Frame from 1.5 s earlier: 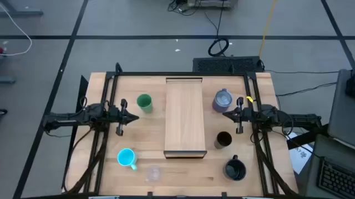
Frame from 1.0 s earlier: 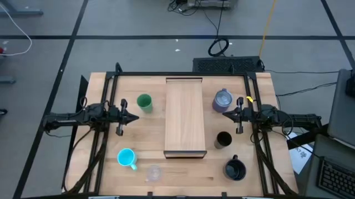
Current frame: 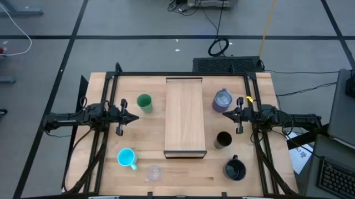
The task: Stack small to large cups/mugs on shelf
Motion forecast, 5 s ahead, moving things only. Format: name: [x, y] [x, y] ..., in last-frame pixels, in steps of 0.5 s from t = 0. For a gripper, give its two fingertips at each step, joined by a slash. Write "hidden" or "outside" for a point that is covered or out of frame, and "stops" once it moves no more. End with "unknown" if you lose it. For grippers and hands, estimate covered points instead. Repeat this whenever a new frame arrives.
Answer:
robot's left gripper: [139, 118]/[139, 118] [139, 118]/[139, 118] [139, 118]/[139, 118] [139, 118]/[139, 118] [139, 118]/[139, 118] [139, 118]/[139, 118] [139, 118]/[139, 118] [139, 118]/[139, 118] [139, 117]/[139, 117] [128, 108]/[128, 108] [123, 99]/[123, 99]

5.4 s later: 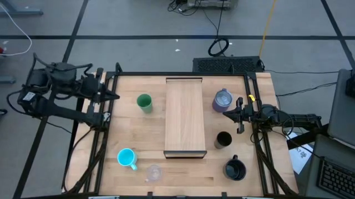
robot's left gripper: [123, 97]/[123, 98] [126, 96]/[126, 96] [126, 96]/[126, 96] [128, 98]/[128, 98] [138, 106]/[138, 107] [140, 114]/[139, 115] [144, 109]/[143, 117] [144, 101]/[144, 111] [143, 101]/[143, 110] [143, 103]/[142, 109] [143, 105]/[143, 108]
robot's right gripper: [222, 115]/[222, 115] [226, 110]/[226, 110] [224, 99]/[224, 99] [214, 96]/[214, 96] [212, 101]/[212, 101] [208, 108]/[208, 108] [202, 110]/[202, 110] [203, 114]/[203, 114] [203, 116]/[203, 116] [204, 122]/[204, 122] [204, 124]/[204, 124]

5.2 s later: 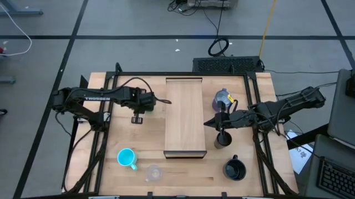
green cup: [145, 103] [148, 100] [155, 99] [166, 98] [174, 95] [173, 88] [173, 86] stops
robot's left gripper: [143, 108]/[143, 109] [143, 106]/[143, 106] [147, 106]/[147, 106] [159, 108]/[159, 108] [166, 99]/[166, 99] [164, 92]/[164, 92] [167, 90]/[167, 90] [169, 91]/[168, 92] [169, 88]/[168, 90] [170, 85]/[169, 89] [168, 86]/[166, 89]

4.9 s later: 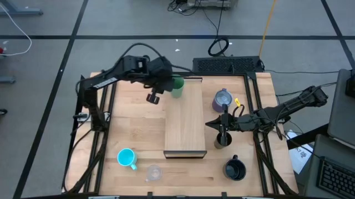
robot's left gripper: [168, 85]/[167, 88] [162, 99]/[161, 103] [154, 122]/[153, 125] [149, 130]/[149, 132] [151, 128]/[151, 131] [152, 129]/[152, 131] [152, 128]/[153, 131] stops
robot's right gripper: [205, 124]/[205, 124] [206, 126]/[206, 126] [209, 132]/[209, 132] [210, 129]/[210, 129] [209, 129]/[210, 127] [207, 121]/[208, 119] [208, 120]/[208, 119] [209, 120]/[210, 118] [210, 114]/[215, 107] [213, 113]/[217, 107] [211, 117]/[215, 111]

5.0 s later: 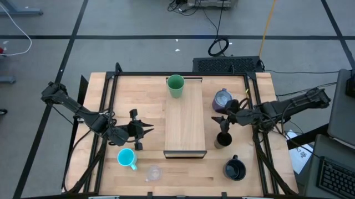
dark brown cup: [223, 140] [223, 140] [223, 140] [223, 140] [223, 140] [223, 140] [222, 140] [222, 140] [223, 135] [221, 124] [213, 108]
robot's right gripper: [211, 117]/[215, 111] [212, 119]/[216, 113] [216, 132]/[220, 126] [224, 135]/[225, 127] [225, 135]/[226, 127] [224, 133]/[224, 129] [223, 132]/[223, 131] [222, 132]/[222, 132] [226, 128]/[226, 128] [226, 115]/[226, 115] [219, 100]/[219, 100]

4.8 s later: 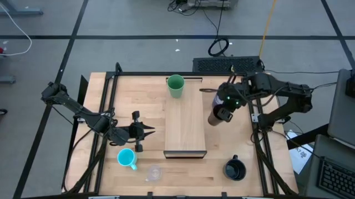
dark brown cup: [218, 115] [206, 98] [201, 86] [199, 86] [197, 86] [195, 87] stops
robot's right gripper: [223, 106]/[223, 106] [212, 89]/[212, 89] [207, 78]/[207, 78] [205, 77]/[205, 77] [200, 78]/[201, 78] [199, 79]/[199, 79] [197, 79]/[198, 79] stops

